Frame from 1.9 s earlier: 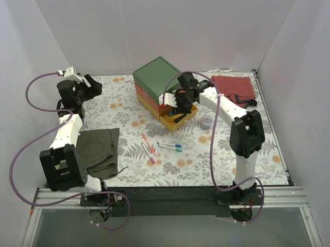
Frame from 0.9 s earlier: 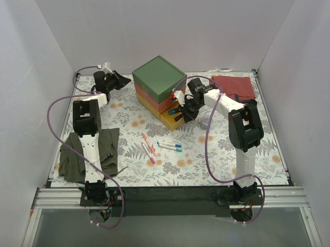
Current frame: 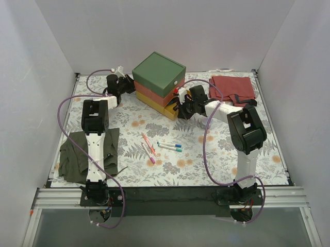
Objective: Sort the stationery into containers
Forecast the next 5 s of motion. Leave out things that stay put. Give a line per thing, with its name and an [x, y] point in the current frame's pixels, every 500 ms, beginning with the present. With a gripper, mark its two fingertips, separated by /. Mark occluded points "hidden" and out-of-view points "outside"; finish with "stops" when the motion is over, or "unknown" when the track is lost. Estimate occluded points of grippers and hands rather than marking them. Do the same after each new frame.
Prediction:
yellow drawer: [165, 101] [161, 98] [159, 97] [159, 96] [161, 97] stops
red drawer: [159, 89] [160, 89] [160, 89] [160, 89] [161, 90] [161, 90] [161, 90] [161, 89] [161, 89] [164, 91] [172, 95]
robot's right gripper: [179, 116]/[179, 116] [177, 103]/[177, 103] [175, 101]/[175, 101] [174, 104]/[175, 103] [182, 99]/[191, 92] [177, 95]/[183, 87] [176, 92]/[180, 86] [176, 92]/[179, 87] [176, 92]/[178, 89] [178, 95]/[180, 92] [187, 103]/[190, 100]

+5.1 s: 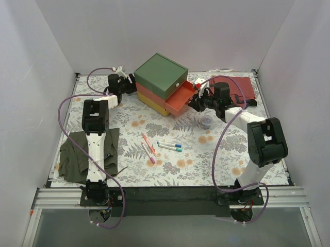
red drawer: [174, 96] [180, 100] stops
blue-capped white marker: [169, 144] [169, 144] [169, 144] [169, 144] [169, 144] hidden hidden [177, 107] stops
robot's left gripper: [136, 87]/[143, 85] [127, 89]/[138, 86] [96, 90]/[111, 86] [94, 97]/[111, 94] [95, 100]/[111, 97] [93, 101]/[109, 97] [90, 99]/[105, 94] [91, 98]/[106, 94] [91, 99]/[106, 94] [92, 101]/[107, 96] [92, 102]/[107, 97]
robot's right gripper: [188, 104]/[190, 101] [194, 111]/[200, 103] [183, 130]/[184, 122] [169, 146]/[169, 139] [169, 145]/[169, 141] [170, 143]/[170, 143] [172, 104]/[172, 104] [182, 104]/[183, 99] [175, 126]/[175, 118] [170, 152]/[170, 146] [166, 152]/[166, 147]

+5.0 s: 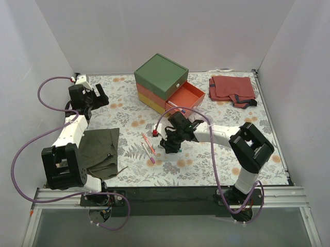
teal-capped white marker: [170, 148] [170, 148] [170, 148] [170, 148] [169, 143] [168, 137] hidden hidden [183, 102] stops
robot's right gripper: [166, 152]/[166, 147] [167, 144]/[167, 144] [168, 143]/[169, 136] [168, 148]/[169, 142] [167, 148]/[167, 147] [165, 120]/[165, 120] [175, 101]/[175, 101] [180, 101]/[182, 92] [159, 137]/[163, 133] [146, 138]/[149, 135] [145, 142]/[149, 138]

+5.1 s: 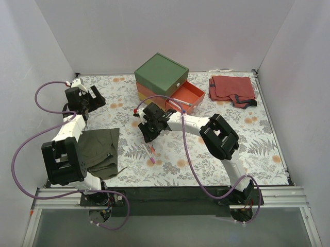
orange pen: [148, 144] [147, 143] [161, 129] hidden hidden hidden hidden hidden hidden hidden hidden
pink-capped white marker: [148, 153] [148, 153] [148, 153] [148, 153] [148, 153] [148, 153] [148, 153] [148, 153] [148, 152] [153, 139] hidden
robot's left gripper: [91, 105]/[104, 99] [90, 105]/[104, 99] [88, 101]/[101, 94] [89, 101]/[102, 94] [89, 102]/[102, 95] [88, 103]/[101, 96] [88, 103]/[101, 96] [84, 104]/[98, 96] [82, 106]/[97, 99] [82, 102]/[96, 95] [87, 97]/[102, 93]
robot's right gripper: [146, 142]/[148, 139] [145, 140]/[145, 140] [156, 114]/[156, 114] [181, 105]/[181, 105] [183, 100]/[181, 96] [182, 94]/[183, 83] [147, 134]/[152, 125] [140, 147]/[148, 141] [146, 151]/[147, 150] [149, 140]/[150, 139] [176, 110]/[177, 108]

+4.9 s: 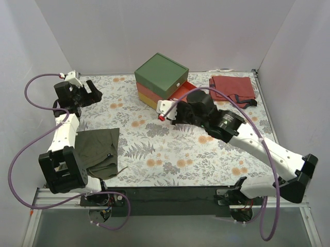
red drawer: [180, 100] [180, 100] [180, 100] [180, 100] [180, 100] [180, 100] [178, 99] [165, 93] [160, 91] [158, 89] [157, 89]
blue-capped white marker: hidden [177, 107] hidden [177, 107] [177, 107] [177, 107] [175, 105] [163, 98] hidden hidden hidden
teal-capped white marker: [183, 102] [183, 102] hidden hidden [183, 100] [182, 100] [180, 99] [169, 92] hidden hidden hidden
robot's left gripper: [87, 98]/[101, 93] [87, 95]/[102, 92] [87, 95]/[102, 93] [87, 96]/[102, 94] [96, 84]/[106, 81] [123, 69]/[124, 68] [136, 75]/[137, 75] [144, 80]/[144, 80] [143, 83]/[144, 83] [139, 82]/[140, 82] [132, 76]/[135, 76]
robot's right gripper: [172, 110]/[172, 107] [183, 103]/[183, 101] [184, 99]/[183, 96] [185, 100]/[184, 91] [196, 74]/[200, 67] [206, 106]/[206, 106] [194, 103]/[194, 103] [180, 97]/[180, 97] [175, 96]/[175, 96] [169, 94]/[169, 94] [182, 89]/[192, 82]

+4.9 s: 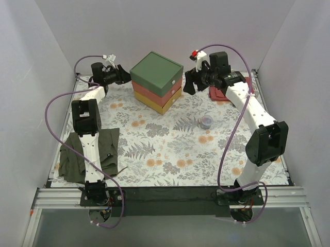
green drawer: [157, 76] [157, 76] [157, 76] [157, 76] [156, 75] [156, 75] [158, 78] [164, 83] [170, 91] [173, 95] [174, 95]
robot's right gripper: [184, 90]/[194, 83] [178, 93]/[185, 85] [174, 85]/[180, 79] [171, 83]/[175, 78] [170, 84]/[174, 81] [170, 84]/[173, 82] [171, 85]/[174, 82] [178, 91]/[180, 89] [184, 101]/[186, 99] [188, 107]/[191, 103] [194, 113]/[201, 105]

